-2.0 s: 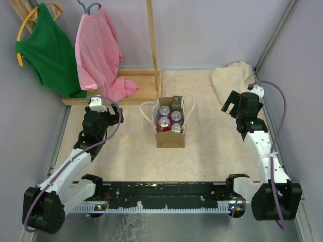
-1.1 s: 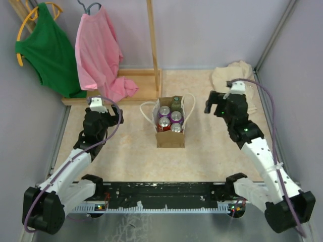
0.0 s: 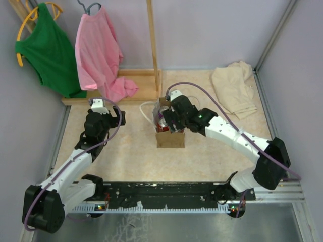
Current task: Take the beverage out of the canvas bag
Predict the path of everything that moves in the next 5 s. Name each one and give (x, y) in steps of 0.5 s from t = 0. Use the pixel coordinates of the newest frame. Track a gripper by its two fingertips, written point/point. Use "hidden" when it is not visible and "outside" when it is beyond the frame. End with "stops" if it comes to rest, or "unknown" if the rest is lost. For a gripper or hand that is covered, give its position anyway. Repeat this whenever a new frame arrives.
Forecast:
red cola can: (176, 133) hidden hidden hidden (177, 131) (177, 130) (178, 126) (177, 124) (177, 118) (177, 115) hidden
robot's right gripper: (170, 125)/(184, 118) (170, 134)/(184, 125) (170, 134)/(181, 127) (171, 133)/(181, 127) (171, 130)/(181, 124) (171, 128)/(181, 122) (169, 122)/(180, 115) (167, 117)/(179, 110) (167, 111)/(179, 104) (172, 102)/(184, 95) (212, 70)/(227, 69)

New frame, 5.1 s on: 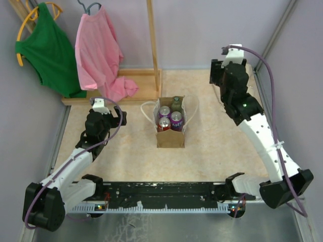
red cola can: hidden (216, 100) (210, 99) (210, 107) (210, 124) (203, 144) (203, 145) stops
robot's right gripper: (216, 69)/(232, 68) (214, 92)/(226, 92) (208, 92)/(219, 92) (209, 99)/(220, 100) (209, 116)/(222, 116) (199, 138)/(212, 137) (196, 139)/(214, 139) (197, 132)/(217, 132) (190, 97)/(212, 95) (169, 102)/(183, 95) (168, 116)/(178, 109)

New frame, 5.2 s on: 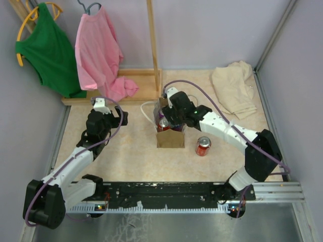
purple soda can: (176, 121) (176, 121) (176, 121) hidden hidden hidden hidden (218, 126) (218, 128) stops
robot's right gripper: (170, 120)/(181, 113) (172, 121)/(184, 114) (171, 122)/(182, 116) (173, 122)/(183, 116) (176, 106)/(189, 100) (199, 83)/(216, 80) (232, 85)/(248, 87) (217, 117)/(230, 119) (215, 124)/(227, 126) (212, 125)/(230, 128) (218, 101)/(238, 106)

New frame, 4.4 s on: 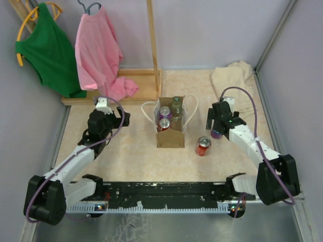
robot's right gripper: (212, 125)/(229, 128) (217, 108)/(236, 113) (187, 89)/(207, 87) (167, 106)/(185, 100) (160, 119)/(177, 112) (157, 127)/(173, 119) (159, 126)/(170, 121) (160, 126)/(171, 121) (164, 120)/(175, 114) (169, 91)/(183, 85) (208, 72)/(224, 71)

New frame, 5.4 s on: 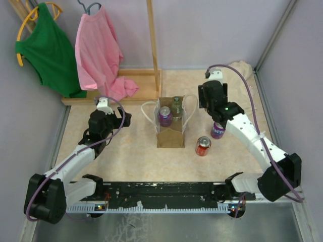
robot's right gripper: (206, 99)/(219, 98) (198, 114)/(210, 113) (195, 121)/(207, 120) (193, 119)/(209, 117) (203, 80)/(223, 81) (178, 79)/(190, 76) (160, 103)/(171, 97) (159, 115)/(169, 108) stops

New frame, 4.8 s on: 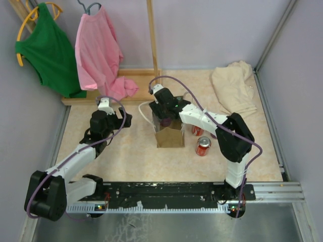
purple soda can: (165, 116) (165, 115) hidden hidden hidden (211, 109) (210, 111) (210, 111) (210, 111) hidden (210, 111)
robot's right gripper: (159, 115)/(168, 109) (159, 114)/(168, 107) (163, 86)/(175, 80) (206, 67)/(220, 66) (212, 95)/(224, 94) (208, 104)/(220, 104) (207, 106)/(219, 106) (206, 104)/(221, 105) (203, 73)/(219, 74) (175, 86)/(185, 84) (165, 98)/(174, 95)

